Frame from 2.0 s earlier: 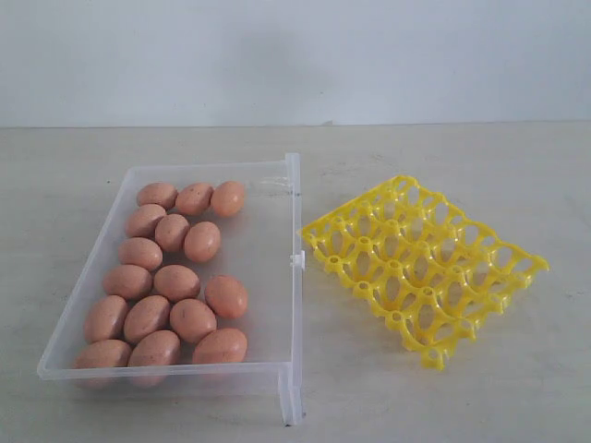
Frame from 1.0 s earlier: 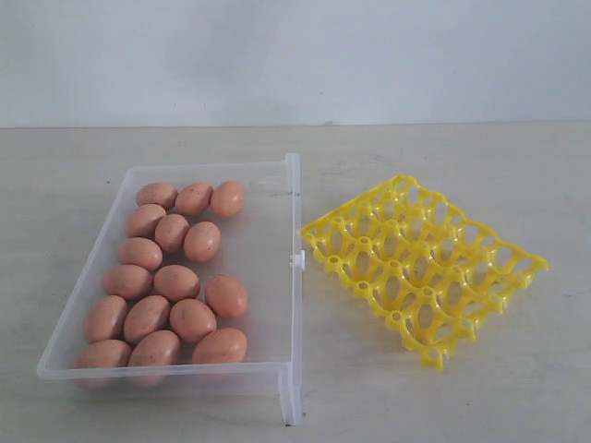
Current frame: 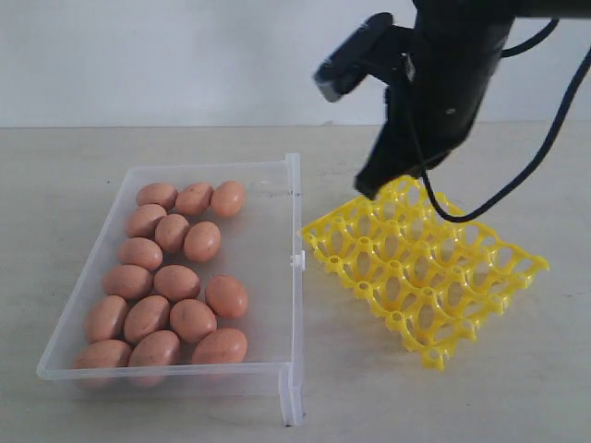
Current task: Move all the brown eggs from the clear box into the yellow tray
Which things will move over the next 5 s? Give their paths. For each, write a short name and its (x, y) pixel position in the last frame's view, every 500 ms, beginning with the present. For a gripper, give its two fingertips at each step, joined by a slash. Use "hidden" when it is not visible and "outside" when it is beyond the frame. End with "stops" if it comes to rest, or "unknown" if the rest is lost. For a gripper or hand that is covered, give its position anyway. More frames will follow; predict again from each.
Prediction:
brown egg: (226, 296) (226, 296) (226, 296) (226, 296) (215, 257) (204, 217) (166, 98) hidden (404, 109) (341, 186) (342, 222)
robot's right gripper: (417, 163)/(417, 163) (249, 166)/(250, 166) (195, 237)/(234, 220) (203, 278)/(241, 260) (210, 297)/(244, 282) (185, 239)/(222, 227) (125, 78)/(169, 66) (237, 56)/(287, 42) (377, 113)/(417, 100) (324, 179)/(343, 167) (327, 219)/(345, 204)

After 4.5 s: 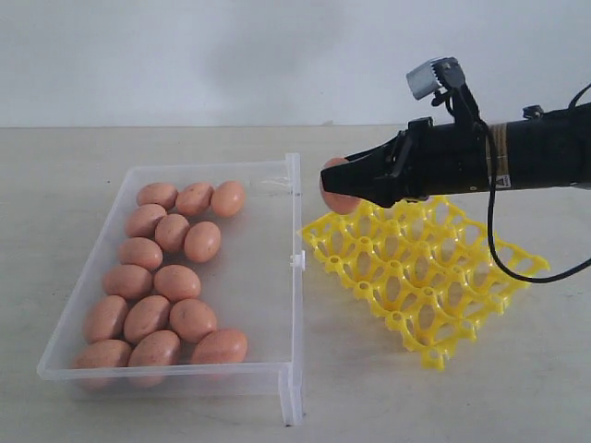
brown egg: (341, 186) (342, 222) (336, 225) (331, 228) (333, 232) (335, 236) stops
brown egg: (193, 320) (193, 320) (193, 320) (193, 320) (193, 320) (193, 320) (194, 320) (194, 320) (195, 320) (243, 270) (323, 187)
brown egg: (220, 349) (220, 349) (220, 349) (220, 349) (220, 349) (220, 349) (220, 349) (219, 350) (219, 350) (215, 347) (208, 341)
robot's right gripper: (324, 179)/(343, 167) (327, 219)/(345, 204) (328, 208)/(346, 191) (318, 226)/(337, 204) (316, 224)/(341, 198) (293, 103)/(315, 88) (197, 114)/(198, 114) (154, 287)/(166, 274) (175, 340)/(208, 305) (185, 321)/(213, 288) (140, 153)/(188, 131)

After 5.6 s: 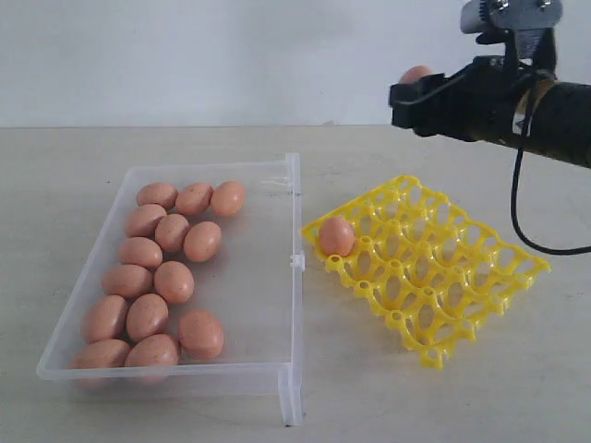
brown egg: (418, 88) (392, 140) (367, 192) (366, 203) (365, 215) stops
brown egg: (200, 334) (200, 334) (200, 334) (200, 334) (200, 334) (200, 334) (200, 334) (200, 334) (200, 326) (200, 300) (210, 177)
robot's right gripper: (393, 92)/(432, 88) (346, 192)/(361, 182) (357, 201)/(374, 181) (354, 205)/(372, 186) (353, 207)/(373, 186) (216, 10)/(220, 7) (223, 144)/(223, 144) (192, 310)/(226, 282) (181, 339)/(229, 306) (185, 324)/(220, 300) (163, 198)/(208, 182)

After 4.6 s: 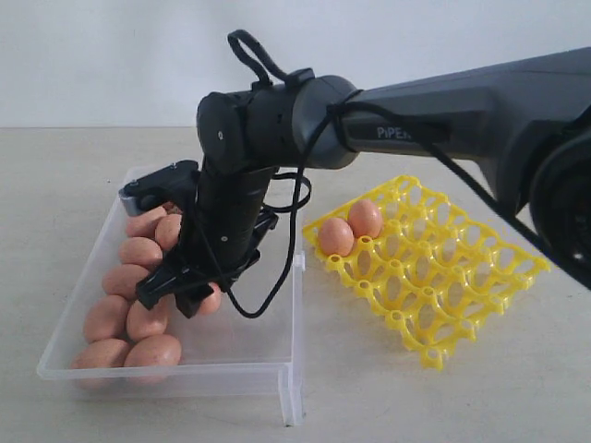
brown egg: (200, 294) (212, 148) (490, 28) (414, 157) (397, 188) (395, 197) (392, 204) (392, 204) (392, 204) (392, 204) hidden
robot's right gripper: (182, 312)/(217, 288) (193, 166)/(240, 151) (462, 41)/(503, 48) (389, 190)/(403, 187) (391, 192)/(408, 185) (390, 199)/(407, 192) (389, 193)/(409, 186) (369, 106)/(369, 106) (196, 135)/(196, 135) (155, 243)/(155, 242) (143, 287)/(183, 262)

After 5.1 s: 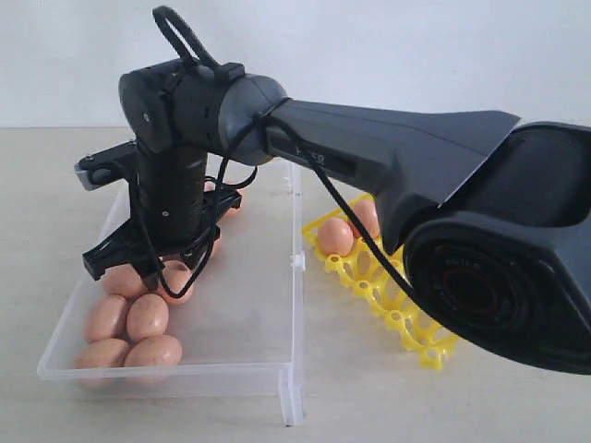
brown egg: (174, 281) (179, 272) (131, 138) hidden hidden (436, 155) (416, 186) (418, 180) (418, 188) stops
robot's right gripper: (147, 285)/(188, 263) (158, 279)/(197, 263) (106, 141)/(153, 131) outside (484, 37)/(508, 48) (424, 162)/(440, 156) (410, 187)/(429, 179) (411, 176)/(433, 168) (399, 149)/(420, 139) (187, 30)/(187, 30) (122, 252)/(123, 251)

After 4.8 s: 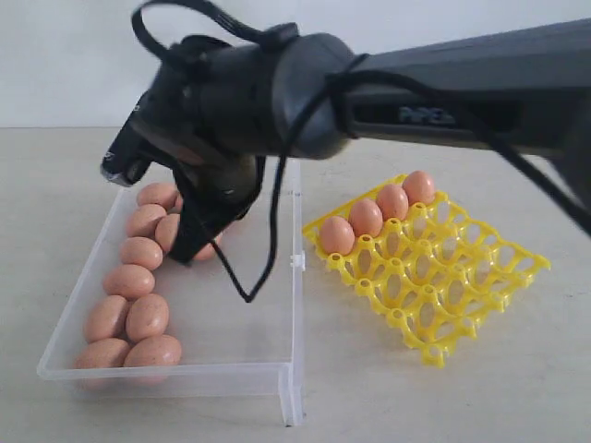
brown egg: (147, 317) (146, 318) (143, 319) (152, 297) (171, 269) (170, 272) (181, 257) (215, 195) (248, 132) (389, 133) (364, 220)
robot's right gripper: (231, 204)/(231, 204) (96, 274)/(162, 251) (112, 316)/(173, 309) (179, 244)/(180, 244) (174, 281)/(213, 250) (142, 274)/(182, 244) (161, 298)/(194, 275) (111, 232)/(152, 211) (219, 160)/(261, 146) (400, 110)/(421, 103) (350, 239)/(361, 229)

